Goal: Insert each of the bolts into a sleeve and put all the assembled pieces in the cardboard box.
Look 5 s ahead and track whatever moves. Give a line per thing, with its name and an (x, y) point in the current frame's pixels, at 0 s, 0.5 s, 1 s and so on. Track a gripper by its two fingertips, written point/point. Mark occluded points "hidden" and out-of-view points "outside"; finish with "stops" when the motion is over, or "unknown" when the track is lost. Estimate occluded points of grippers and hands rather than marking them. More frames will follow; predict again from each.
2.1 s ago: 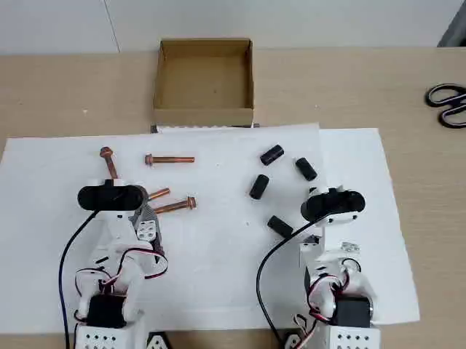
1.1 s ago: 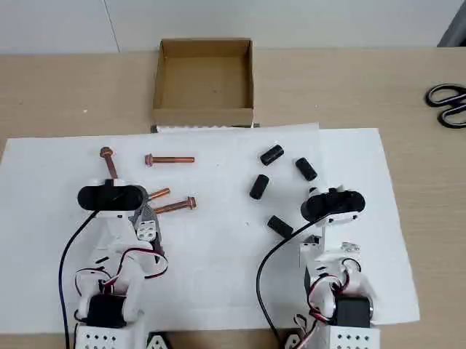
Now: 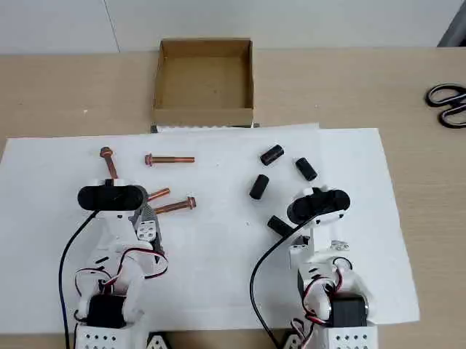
left gripper: (133, 189)/(139, 188) (137, 189)/(144, 188) (159, 194)/(165, 195) (168, 192)/(175, 192) (160, 181)/(168, 181) (148, 171)/(157, 170) (130, 167)/(140, 167) (114, 169)/(124, 169) stops
right gripper: (304, 197)/(310, 195) (303, 197)/(310, 195) (303, 197)/(309, 195) (307, 190)/(313, 188) (315, 181)/(322, 179) (324, 174)/(331, 173) (325, 177)/(332, 175) (313, 179)/(322, 175) (306, 172)/(321, 164) (303, 168)/(321, 158) (300, 171)/(320, 159)

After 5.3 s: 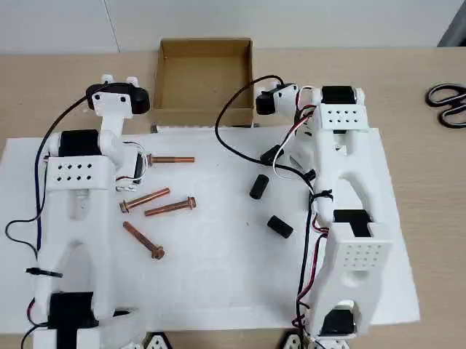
black sleeve: (306, 169) (307, 170) (307, 170) (312, 169) (324, 168) (349, 188) (361, 196) stops
left gripper: (114, 170)/(125, 170) (116, 178)/(127, 178) (116, 178)/(127, 178) (115, 175)/(126, 175) (110, 166)/(121, 165) (102, 175)/(114, 173) (98, 177)/(112, 174) (98, 172)/(117, 169) (98, 166)/(119, 162) (97, 159)/(120, 153) (99, 159)/(119, 154)
right gripper: (298, 172)/(319, 161) (299, 172)/(315, 163) (299, 172)/(312, 163) (304, 171)/(317, 162) (316, 168)/(329, 160) (341, 187)/(355, 181) (353, 195)/(367, 189) stops

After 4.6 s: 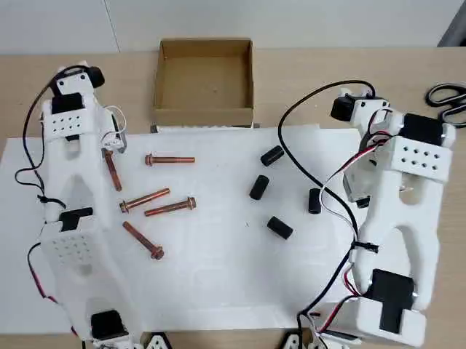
copper bolt: (111, 169) (112, 169) (112, 169) (110, 166) (108, 152) (128, 153) (129, 166) (142, 176) (163, 183) (193, 194) (207, 199)
black sleeve: (362, 196) (362, 196) (362, 196) (368, 198) (366, 197) hidden hidden hidden hidden (237, 216) hidden
left gripper: (97, 157)/(120, 151) (99, 159)/(118, 155) (102, 162)/(116, 158) (102, 159)/(114, 156) (100, 144)/(113, 141) (120, 142)/(133, 142) (118, 160)/(133, 157) (128, 169)/(144, 165) (148, 172)/(163, 167) (179, 182)/(194, 177) (193, 187)/(209, 183)
right gripper: (354, 195)/(368, 189) (354, 195)/(368, 189) (354, 195)/(368, 189) (360, 196)/(375, 191) (353, 193)/(368, 188) (331, 181)/(347, 176) (317, 181)/(332, 176) (289, 191)/(304, 184) (253, 206)/(266, 197) (237, 217)/(250, 207) (230, 225)/(242, 214)

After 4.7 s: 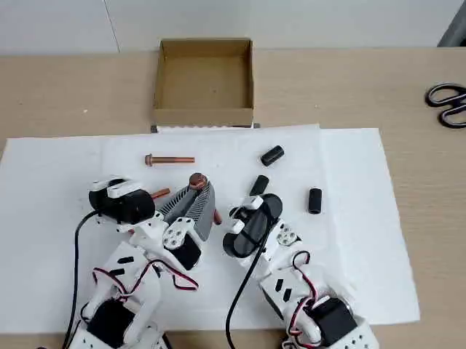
copper bolt: (206, 198) (207, 200) (208, 202) (208, 202) (212, 207) (218, 223) (220, 230) (223, 231) (228, 229) (233, 228) (244, 211)
left gripper: (192, 186)/(208, 182) (193, 187)/(209, 184) (194, 188)/(210, 185) (194, 189)/(210, 186) (198, 195)/(214, 192) (206, 213)/(220, 214) (208, 219)/(220, 224) (206, 218)/(221, 224) (201, 212)/(220, 218) (196, 205)/(220, 212) (179, 199)/(201, 205)
right gripper: (233, 221)/(245, 210) (228, 228)/(239, 217) (224, 234)/(234, 222) (223, 234)/(234, 222) (221, 236)/(232, 224) (223, 235)/(234, 223) (221, 237)/(232, 224) (222, 236)/(233, 224) (225, 233)/(237, 221) (229, 231)/(240, 219) (239, 214)/(251, 203)

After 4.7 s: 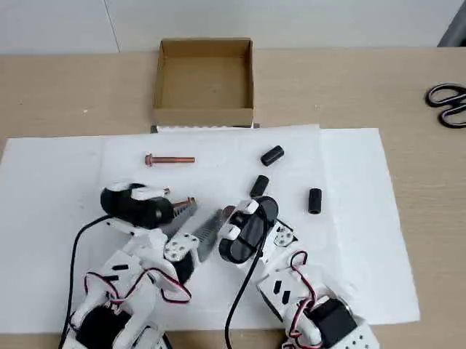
copper bolt: (235, 227) (250, 200) (266, 173) (281, 145) (263, 59) (228, 33) (216, 47) hidden (224, 71) (237, 71) (238, 71)
black sleeve: hidden hidden hidden hidden hidden hidden hidden (218, 97) (229, 101) (241, 104) (241, 104)
left gripper: (194, 203)/(220, 210) (169, 196)/(189, 201) (144, 190)/(158, 192) (119, 183)/(127, 182) stops
right gripper: (230, 230)/(242, 218) (245, 203)/(258, 193) (259, 177)/(273, 169) (274, 151)/(289, 144) (256, 66)/(271, 59) (221, 38)/(236, 32) (209, 55)/(225, 48) (206, 48)/(251, 28) (248, 49)/(288, 44) (258, 110)/(291, 111) (255, 127)/(288, 131)

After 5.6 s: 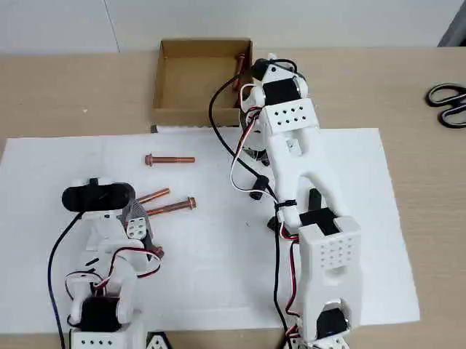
black sleeve: (259, 187) (259, 187) (259, 187) (259, 187) (259, 187) (258, 187) (258, 184) (260, 174) (263, 164) (306, 195) (348, 226)
left gripper: (122, 185)/(129, 184) (122, 185)/(129, 184) (122, 185)/(129, 184) (122, 185)/(129, 184) (122, 185)/(129, 184) (122, 185)/(129, 184) (121, 184)/(128, 183) (118, 180)/(125, 179) (115, 175)/(122, 175) (123, 164)/(131, 163) (132, 152)/(141, 150)
right gripper: (251, 148)/(283, 156) (251, 148)/(282, 156) (250, 168)/(277, 177) (248, 180)/(274, 189) (248, 180)/(272, 189) (249, 181)/(268, 187) (251, 179)/(266, 184) (253, 169)/(268, 173) (256, 159)/(271, 163) (298, 188)/(314, 194) (341, 218)/(356, 225)

